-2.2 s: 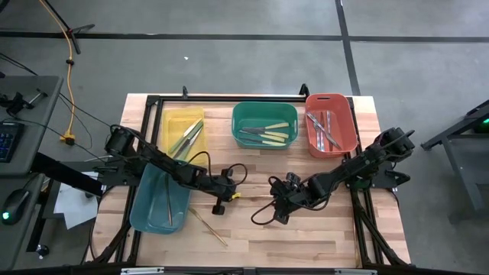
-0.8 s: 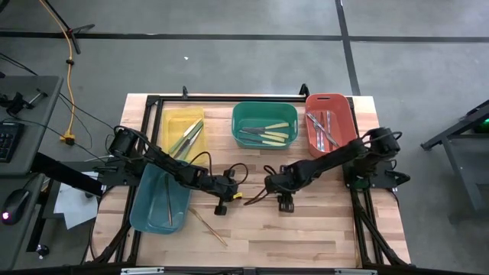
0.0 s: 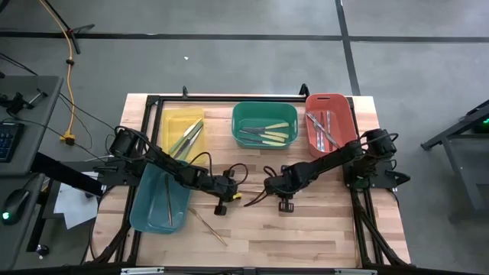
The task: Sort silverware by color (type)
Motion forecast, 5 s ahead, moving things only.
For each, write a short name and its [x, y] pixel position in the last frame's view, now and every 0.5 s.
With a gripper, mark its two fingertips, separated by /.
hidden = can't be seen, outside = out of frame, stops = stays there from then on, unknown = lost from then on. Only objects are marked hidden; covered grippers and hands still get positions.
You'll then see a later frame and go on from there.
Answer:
gold metal knife: [258, 197] [260, 194] [262, 192] [263, 192] [263, 192] [263, 192] [263, 192] [262, 192] [262, 192] [262, 192] [266, 191]
robot's left gripper: [238, 199]/[238, 199] [237, 195]/[237, 195] [236, 185]/[236, 185] [243, 190]/[243, 190] [243, 190]/[243, 190] [241, 190]/[241, 190] [241, 190]/[241, 190] [241, 190]/[241, 190] [241, 190]/[241, 190] [240, 189]/[240, 189] [237, 183]/[237, 183]

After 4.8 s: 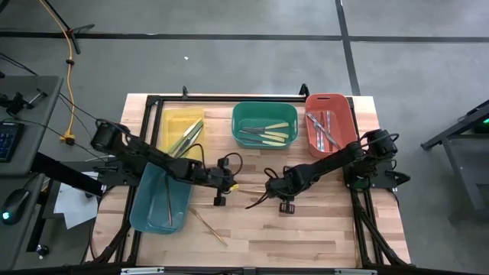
gold metal knife: [262, 192] [271, 190] [273, 189] [258, 173] [248, 170] [237, 166] [228, 163] [228, 162] [230, 163] [217, 160] [207, 162]
robot's left gripper: [239, 186]/[239, 186] [230, 180]/[230, 180] [219, 178]/[219, 178] [218, 165]/[218, 165] [227, 152]/[227, 154] [235, 152]/[235, 165] [237, 153]/[237, 166] [235, 158]/[235, 166] [234, 161]/[234, 161] [226, 157]/[226, 158] [215, 161]/[215, 162]
robot's right gripper: [284, 195]/[284, 194] [286, 193]/[287, 191] [295, 196]/[295, 194] [265, 179]/[265, 177] [258, 156]/[258, 155] [250, 162]/[250, 161] [236, 170]/[236, 169] [236, 168]/[237, 167] [236, 169]/[237, 166] [240, 168]/[243, 157] [270, 159]/[274, 148]

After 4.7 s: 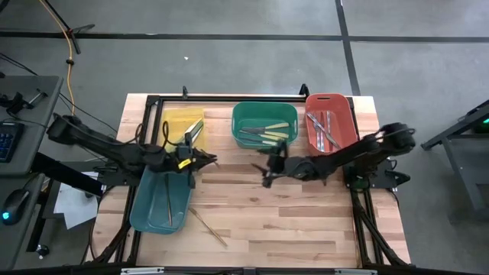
gold metal knife: [211, 158] [204, 165] [197, 172] [187, 180] [174, 189] [165, 192] [162, 191] [167, 193] [169, 199] stops
robot's left gripper: [218, 157]/[218, 157] [215, 161]/[215, 162] [216, 163]/[216, 164] [186, 189]/[186, 189] [177, 197]/[177, 197] [172, 195]/[172, 195] [165, 196]/[164, 196] [168, 197]/[167, 197] [173, 204]/[172, 204] [168, 202]/[167, 202] [171, 201]/[165, 204]
robot's right gripper: [248, 165]/[252, 154] [280, 163]/[281, 152] stops

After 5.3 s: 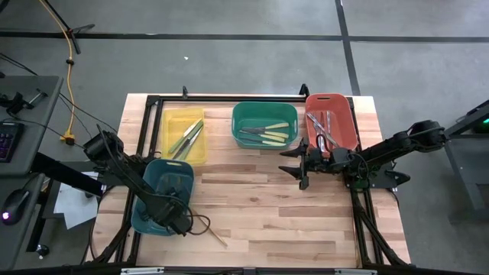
gold metal knife: [207, 226] [207, 226] [207, 226] [207, 226] hidden hidden hidden hidden hidden [256, 201] [236, 181]
robot's left gripper: [168, 196]/[161, 200] [182, 182]/[177, 187] [218, 196]/[216, 204] [217, 213]/[213, 220] [215, 226]/[211, 232] [215, 227]/[211, 233] [214, 228]/[212, 231] [215, 227]/[215, 227] [232, 218]/[232, 218] [258, 203]/[258, 203] [236, 168]/[236, 168]

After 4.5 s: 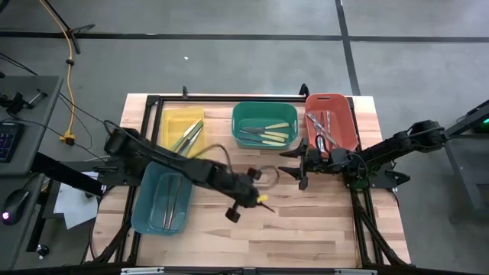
gold metal knife: [256, 201] [236, 181] [216, 161] [212, 158] [212, 158] [212, 158] [212, 158] [212, 158] [212, 158] [213, 159] [197, 179]
robot's left gripper: [258, 203]/[258, 203] [236, 168]/[236, 168] [211, 155]/[211, 155] [212, 157]/[212, 157] [212, 157]/[212, 157] [212, 157]/[212, 157] [212, 157]/[212, 157] [212, 157]/[212, 157] [212, 157]/[212, 157] [214, 156]/[214, 156] [204, 179]/[204, 179]
robot's right gripper: [278, 167]/[279, 155] [279, 166]/[279, 155] [273, 168]/[273, 156] [264, 167]/[265, 155] [264, 164]/[265, 152] [264, 156]/[264, 156] stops

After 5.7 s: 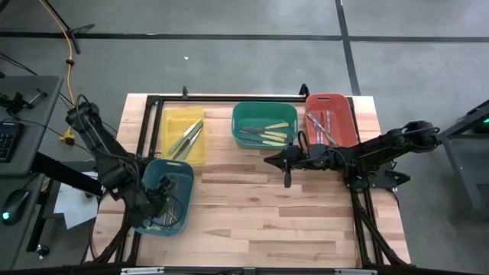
gold metal knife: [163, 204] [163, 205] [164, 200] [164, 194] [165, 192] [172, 194] [177, 196] stops
robot's left gripper: [167, 209]/[167, 209] [167, 206]/[167, 206] [177, 196]/[177, 196] [167, 201]/[167, 201] [168, 201]/[167, 201] [169, 200]/[166, 202] [170, 197]/[165, 200] [181, 170]/[181, 170] [194, 157]/[194, 157] [201, 150]/[201, 150] [200, 153]/[200, 153]

